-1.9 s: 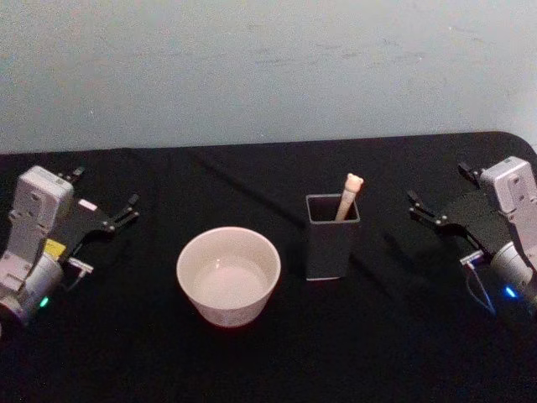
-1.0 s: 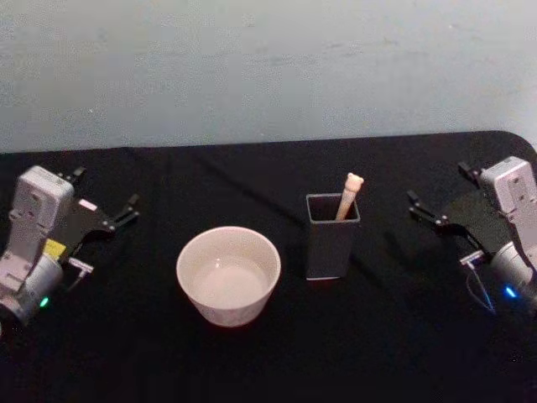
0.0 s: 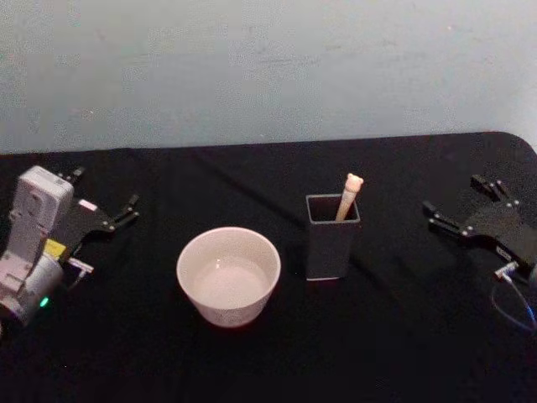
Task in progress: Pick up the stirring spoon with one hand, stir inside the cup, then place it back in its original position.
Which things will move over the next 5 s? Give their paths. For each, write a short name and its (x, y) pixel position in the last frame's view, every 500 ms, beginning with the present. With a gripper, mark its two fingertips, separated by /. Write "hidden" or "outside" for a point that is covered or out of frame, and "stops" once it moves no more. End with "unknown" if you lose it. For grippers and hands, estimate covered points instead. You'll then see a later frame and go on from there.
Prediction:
metal spoon with cream handle: (340, 218) (340, 218) (340, 218) (340, 218) (340, 218) (341, 218) (342, 217) (343, 216) (344, 213) (344, 210) (346, 184)
robot's right gripper: (429, 207)/(476, 180) (399, 218)/(440, 187) (362, 201)/(401, 175) (347, 188)/(385, 166) (340, 193)/(378, 171) (340, 194)/(377, 172) (343, 191)/(373, 173) (353, 186)/(366, 178) (356, 185)/(364, 180) (356, 179)/(365, 174) (365, 150)/(374, 145)

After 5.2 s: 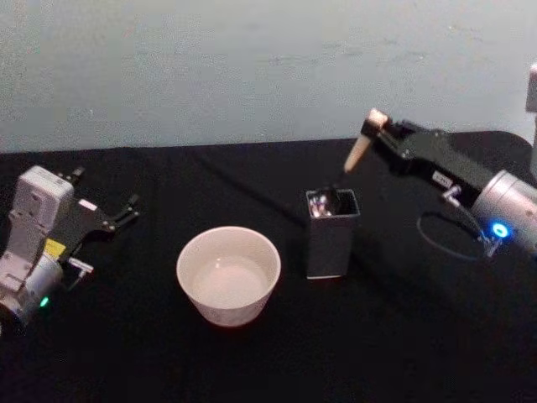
metal spoon with cream handle: (347, 167) (322, 134) (290, 186) (259, 238) (233, 265) (222, 256) (237, 236) (251, 248) (235, 261) (224, 237) (253, 236)
robot's right gripper: (370, 124)/(379, 119) (348, 88)/(357, 84) (286, 148)/(294, 142) (261, 205)/(268, 195) (233, 242)/(240, 231) (210, 225)/(218, 215) (234, 193)/(242, 185) (261, 217)/(269, 208) (231, 235)/(238, 225) (222, 204)/(230, 195) (253, 204)/(261, 195)

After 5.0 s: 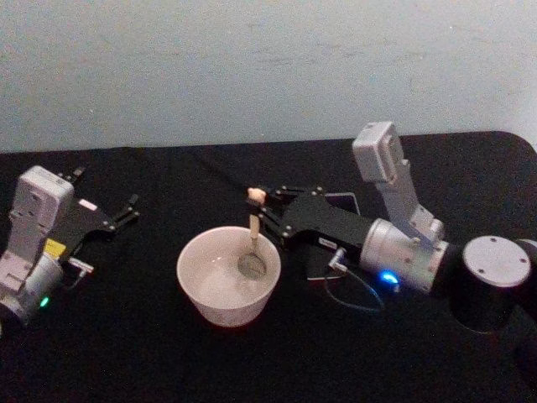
metal spoon with cream handle: (253, 236) (246, 265) (217, 250) (237, 228) (250, 224) (254, 223) (284, 182) (325, 145) (350, 150) (345, 181) (338, 207)
robot's right gripper: (253, 204)/(261, 195) (245, 236)/(252, 226) (214, 217)/(222, 208) (237, 184)/(246, 176) (256, 209)/(263, 200) (258, 188)/(266, 181) (293, 132)/(302, 128) (353, 90)/(362, 88) (379, 101)/(388, 99) (361, 141)/(370, 138) (350, 168)/(358, 164)

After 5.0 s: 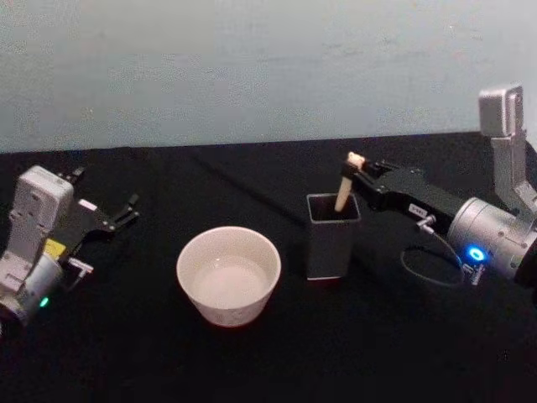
metal spoon with cream handle: (338, 207) (337, 217) stops
robot's right gripper: (350, 168)/(358, 164) (346, 184)/(354, 180) (345, 186)/(353, 182) (340, 187)/(357, 178) (331, 192)/(366, 174) (338, 166)/(379, 149) (390, 127)/(445, 115) (397, 199)/(447, 184) stops

